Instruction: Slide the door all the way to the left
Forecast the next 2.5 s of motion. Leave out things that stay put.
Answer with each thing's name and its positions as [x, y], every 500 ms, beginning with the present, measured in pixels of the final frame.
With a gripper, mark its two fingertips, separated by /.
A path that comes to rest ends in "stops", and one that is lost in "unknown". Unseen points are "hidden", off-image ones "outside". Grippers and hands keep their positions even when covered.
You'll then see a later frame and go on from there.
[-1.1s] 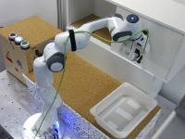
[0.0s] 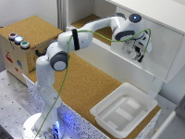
white sliding cabinet door: [144, 42] [143, 42] [142, 41] [139, 39] [129, 35] [121, 31]
gripper: [143, 50]/[135, 45] [140, 48]/[137, 46] [139, 48]/[137, 46] [134, 45]/[131, 43] [124, 40]/[121, 38] [115, 35]/[112, 34]

